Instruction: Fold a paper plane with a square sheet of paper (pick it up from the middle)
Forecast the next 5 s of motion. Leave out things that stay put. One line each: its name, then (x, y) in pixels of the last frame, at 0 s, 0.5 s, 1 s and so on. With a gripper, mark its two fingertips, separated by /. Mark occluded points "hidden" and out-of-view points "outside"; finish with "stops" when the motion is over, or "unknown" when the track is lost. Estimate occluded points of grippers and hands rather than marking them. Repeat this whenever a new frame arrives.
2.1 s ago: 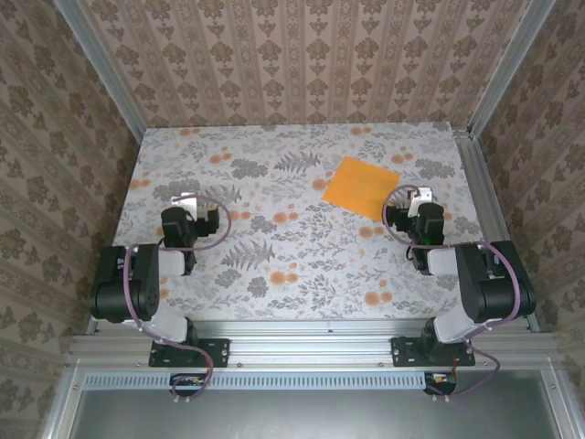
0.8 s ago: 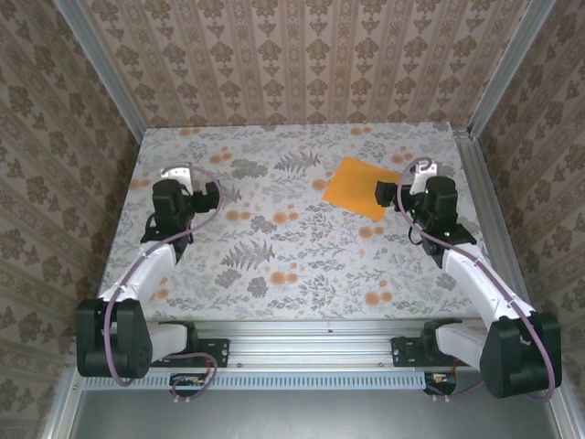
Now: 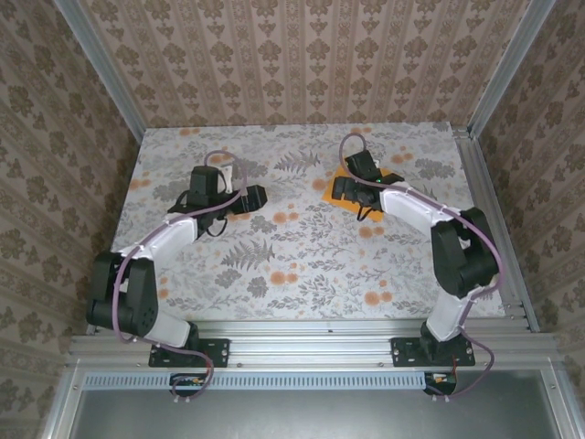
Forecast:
orange paper sheet: (362, 187) (362, 187) (361, 188) (352, 198) (337, 214) (321, 230) (315, 236) (315, 236) (314, 236) (314, 235) (317, 233)
robot's left gripper: (238, 200)/(263, 195) (245, 201)/(268, 196) (246, 207)/(270, 201) (244, 208)/(269, 204) (236, 209)/(262, 206) (232, 221)/(259, 218) (232, 227)/(258, 223) stops
robot's right gripper: (341, 190)/(372, 196) (339, 189)/(368, 196) (339, 197)/(367, 203) (330, 203)/(359, 206) (309, 234)/(339, 228) (305, 254)/(334, 245) (297, 233)/(328, 228) (301, 238)/(331, 233) (300, 238)/(328, 234) (301, 237)/(323, 234) (304, 236)/(320, 234)

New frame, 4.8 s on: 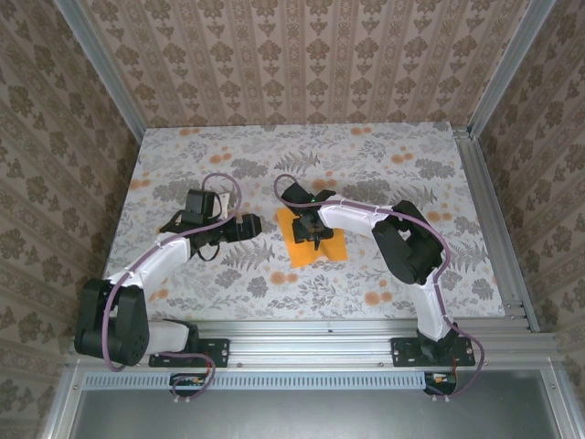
orange paper sheet: (314, 234) (323, 230) (328, 229) (329, 229) (328, 229) (326, 229) (322, 229) (294, 219) (296, 229) (305, 241) (305, 241)
robot's left gripper: (232, 231)/(258, 226) (232, 231)/(258, 226) (232, 231)/(258, 226) (232, 231)/(258, 227) (232, 232)/(258, 227) (235, 235)/(261, 231) (235, 234)/(261, 229) (227, 223)/(253, 219) (236, 225)/(260, 220) (259, 231)/(279, 226) (274, 240)/(292, 236)
robot's right gripper: (303, 236)/(321, 234) (303, 233)/(324, 230) (305, 223)/(334, 221) (312, 223)/(341, 224) (312, 224)/(337, 225) (315, 224)/(330, 224) (312, 221)/(320, 221) (287, 212)/(293, 213) (301, 230)/(307, 233) (307, 236)/(314, 239) (308, 236)/(315, 240)

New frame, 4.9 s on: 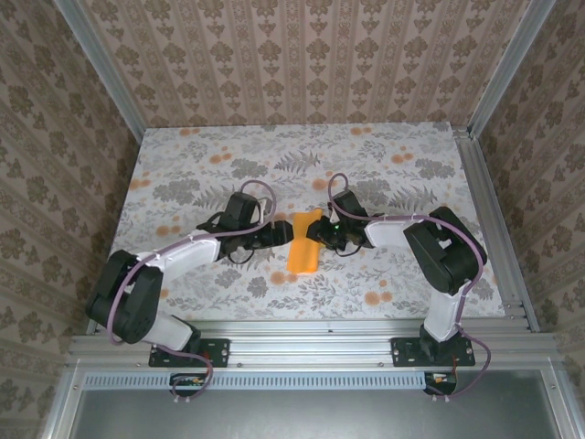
robot's left gripper: (272, 238)/(291, 234) (284, 242)/(299, 240) (297, 251)/(304, 250) (297, 251)/(303, 251) (297, 251)/(303, 251) (297, 252)/(303, 251) (296, 243)/(304, 242) (291, 242)/(298, 242) (288, 239)/(295, 239) (287, 239)/(294, 238) (283, 239)/(291, 238)

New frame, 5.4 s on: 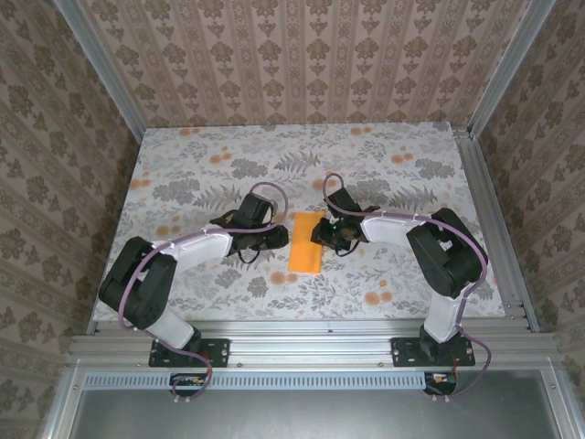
robot's left gripper: (276, 239)/(284, 238) (274, 240)/(282, 239) (275, 240)/(283, 239) (283, 242)/(290, 241) (287, 243)/(295, 242) (288, 242)/(295, 241) (288, 242)/(295, 241) (294, 245)/(300, 245) stops

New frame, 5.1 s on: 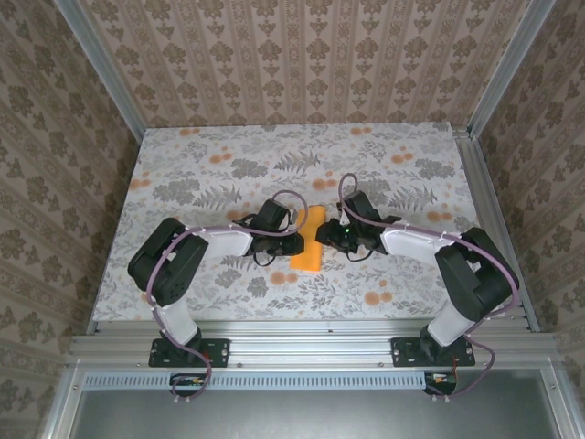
robot's right gripper: (317, 239)/(325, 243) (311, 246)/(316, 249) (314, 246)/(319, 249) (312, 251)/(315, 253) (318, 264)/(322, 266) (312, 261)/(316, 263) (316, 271)/(320, 272) (322, 259)/(326, 261) (317, 241)/(321, 243) (322, 238)/(325, 239) (316, 230)/(320, 232)

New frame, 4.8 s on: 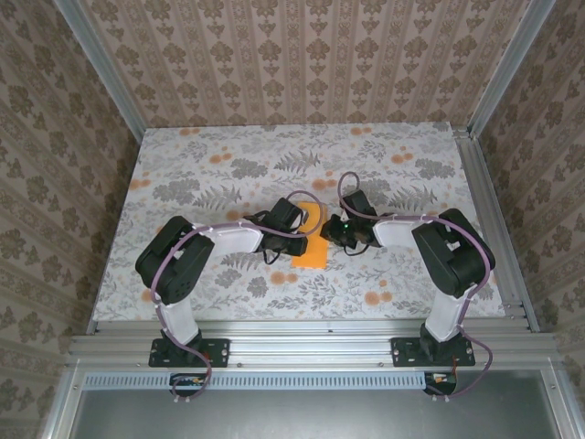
robot's right gripper: (322, 234)/(325, 236) (317, 229)/(320, 230) (322, 225)/(326, 226) (336, 217)/(339, 218) (312, 227)/(316, 228) (313, 220)/(316, 221) (313, 212)/(316, 213) (314, 207)/(318, 208) (327, 201)/(331, 203) (325, 233)/(333, 236) (318, 253)/(328, 256)

